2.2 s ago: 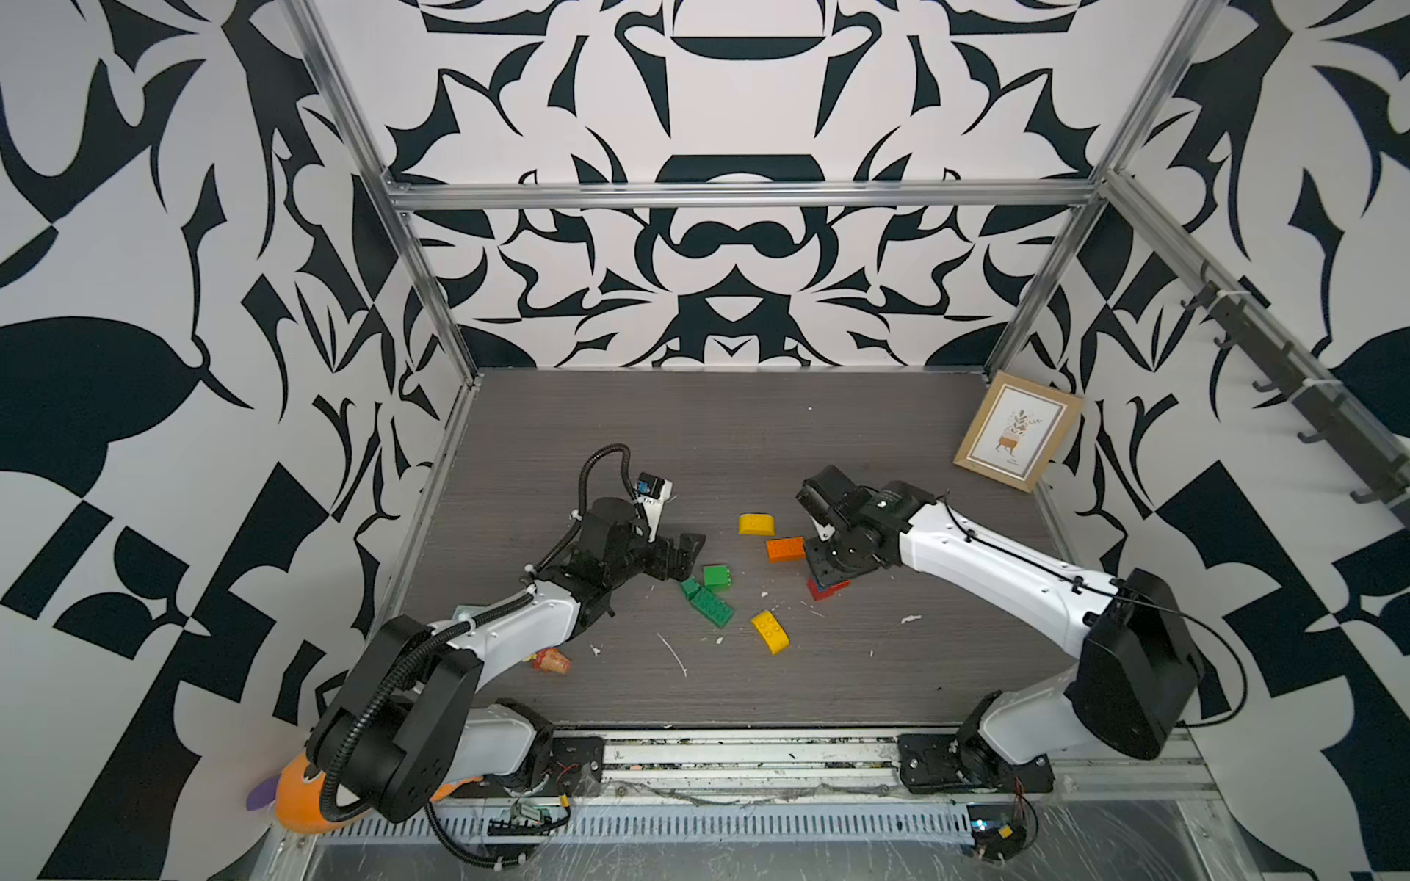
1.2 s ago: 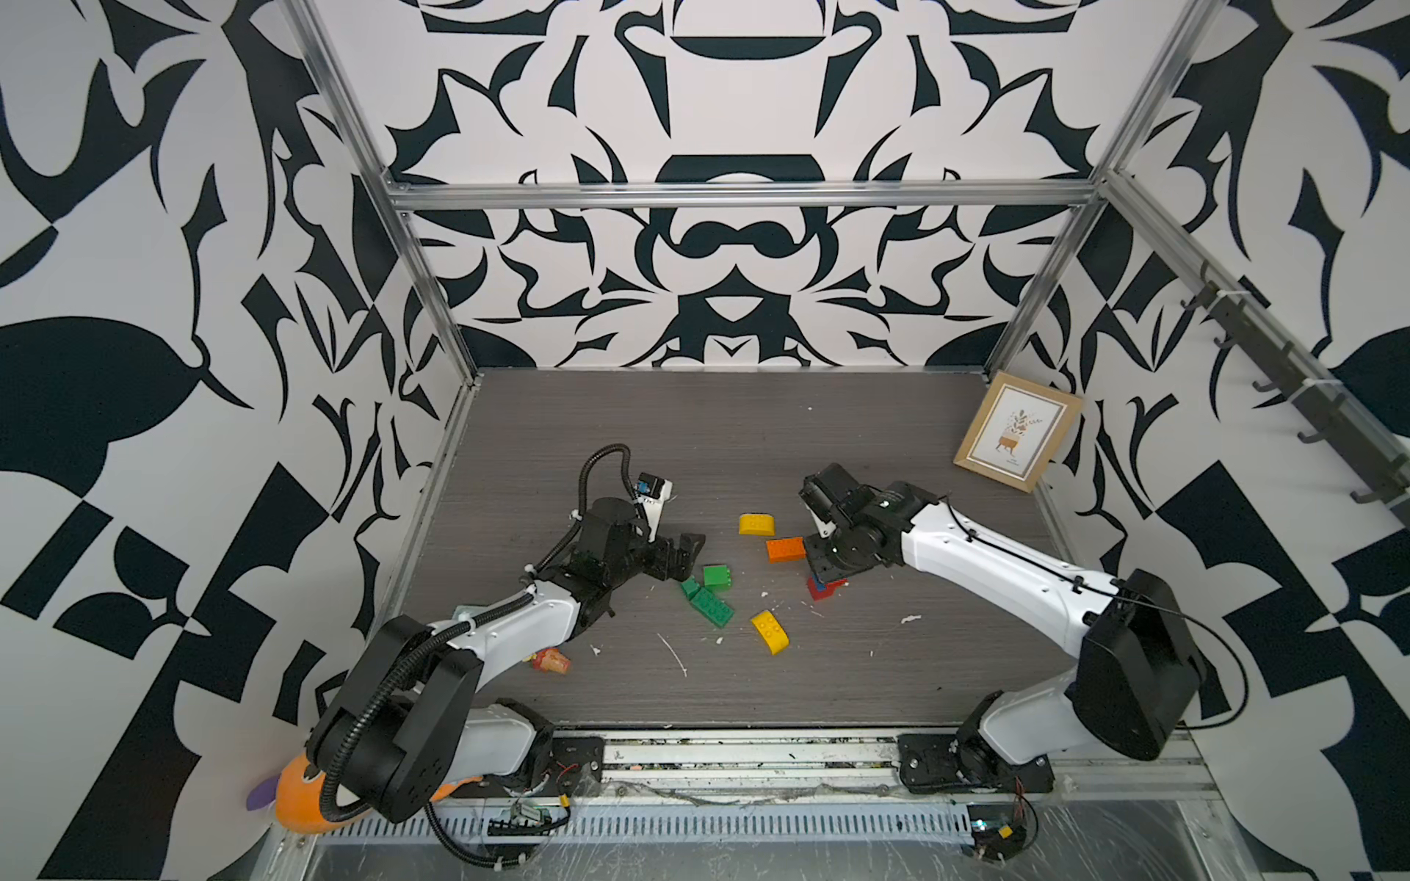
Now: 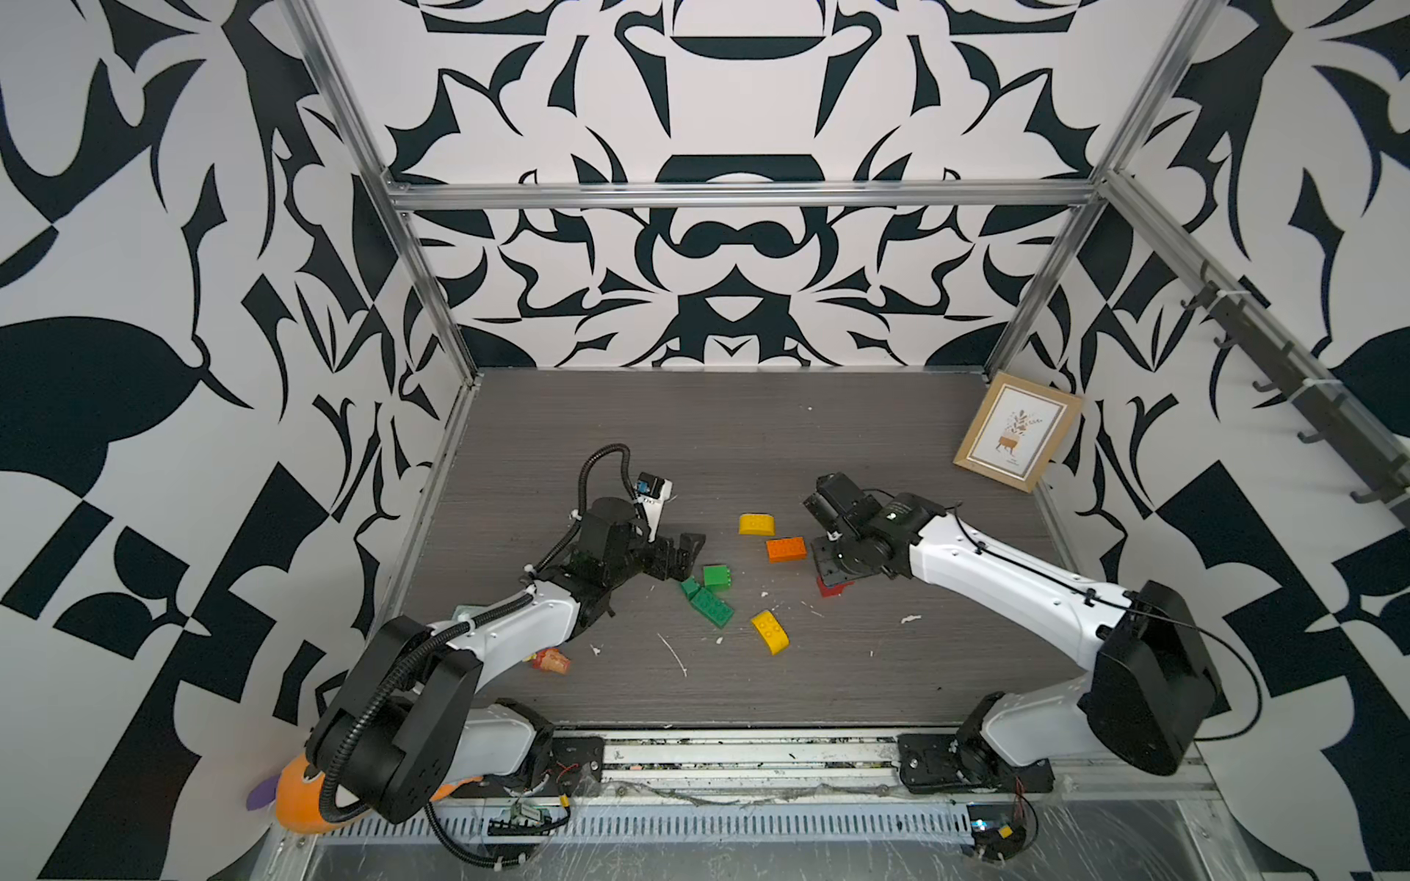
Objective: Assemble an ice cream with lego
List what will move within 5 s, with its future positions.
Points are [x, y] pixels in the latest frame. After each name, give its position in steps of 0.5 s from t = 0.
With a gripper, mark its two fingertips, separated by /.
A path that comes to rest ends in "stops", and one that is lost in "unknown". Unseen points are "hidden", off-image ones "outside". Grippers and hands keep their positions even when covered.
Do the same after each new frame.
robot's left gripper: [658, 521]/[703, 538] [657, 520]/[702, 537] [646, 505]/[693, 521] [632, 501]/[682, 516] stops
robot's right gripper: [827, 563]/[844, 559] [816, 543]/[849, 535] [755, 553]/[780, 533] [757, 570]/[782, 551] [742, 569]/[767, 553] [714, 541]/[739, 528] [733, 549]/[758, 536] [746, 560]/[771, 548] stops

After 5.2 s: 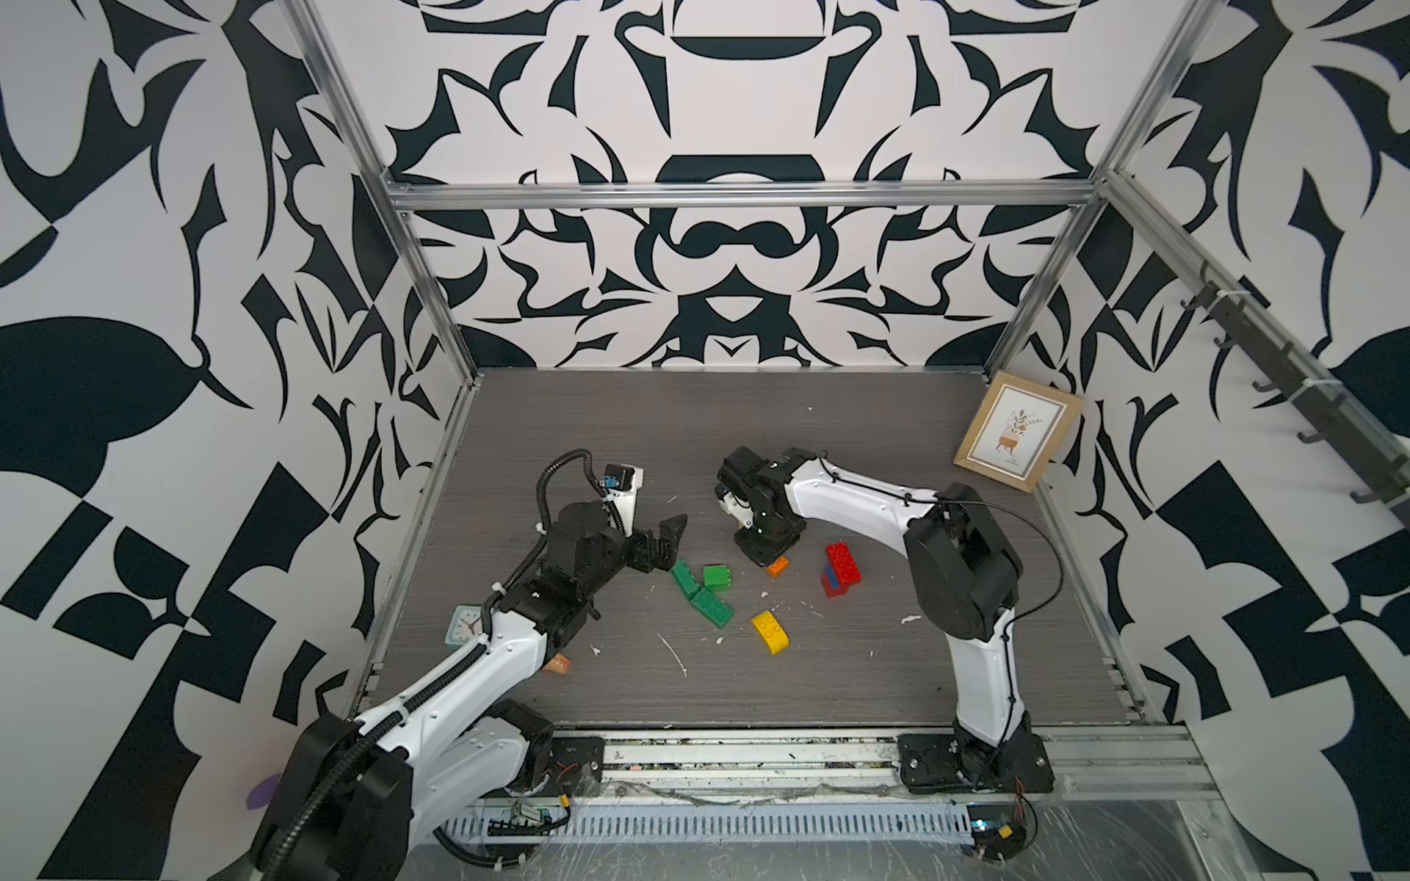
orange lego brick: [771, 559] [853, 544] [850, 566] stops
robot's left gripper: [635, 503]/[684, 518] [674, 516]/[716, 533] stops
robot's right gripper: [758, 560]/[770, 550] [834, 541]/[850, 534] [833, 562]/[850, 556] [833, 563]/[849, 558] [828, 563]/[854, 555] [837, 558]/[863, 551] [832, 562]/[859, 555] [832, 561]/[855, 554] stops

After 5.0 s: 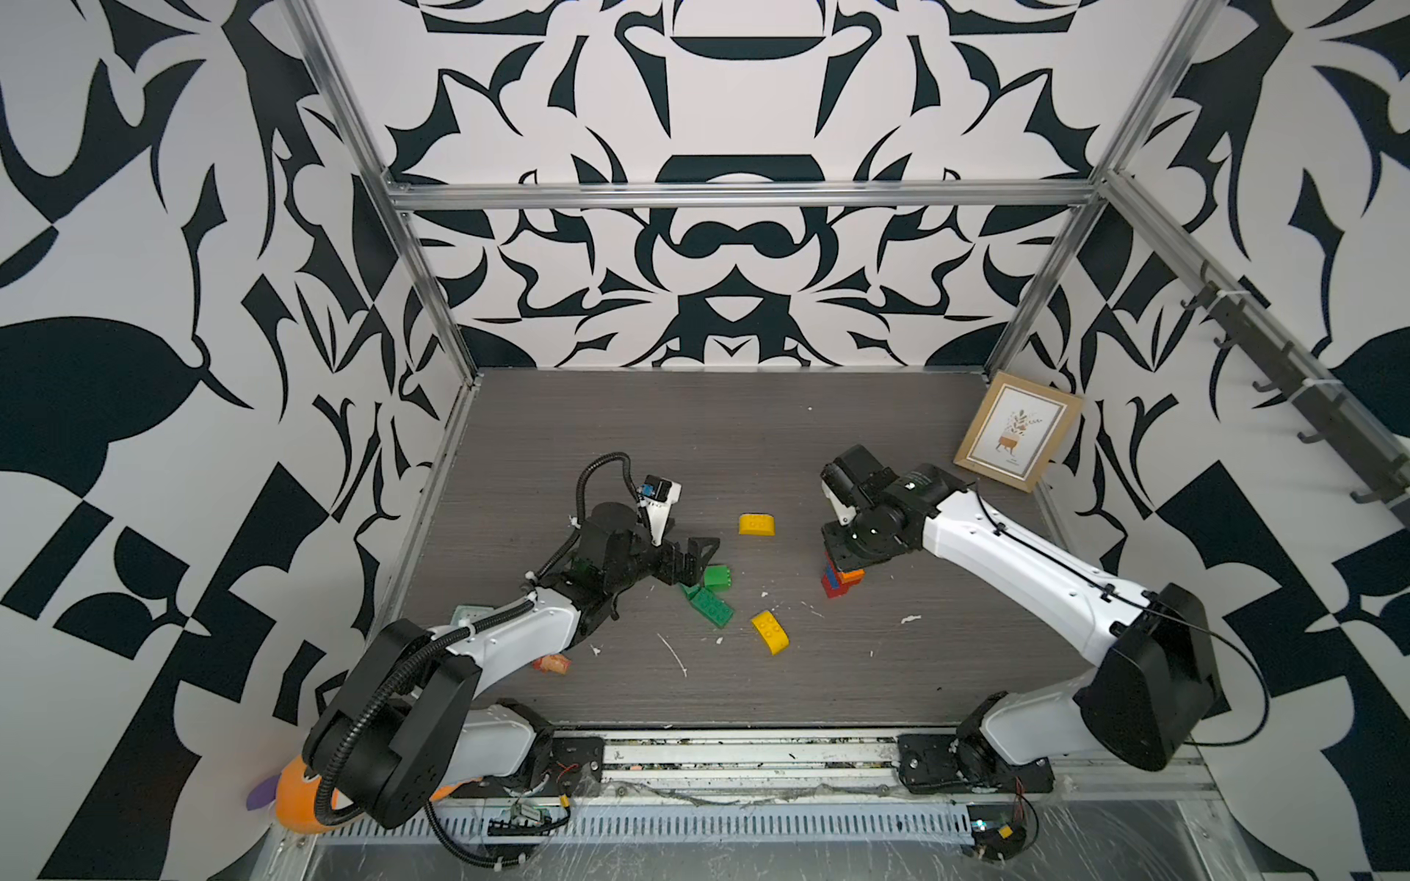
robot's right gripper: [836, 562]/[848, 559] [834, 556]/[851, 552] [832, 556]/[855, 550] [833, 554]/[860, 548] [828, 562]/[857, 556] [827, 562]/[856, 552] [773, 567]/[799, 551] [756, 633]/[781, 616] [756, 637]/[778, 621] [761, 632]/[775, 622] [805, 533]/[822, 529]

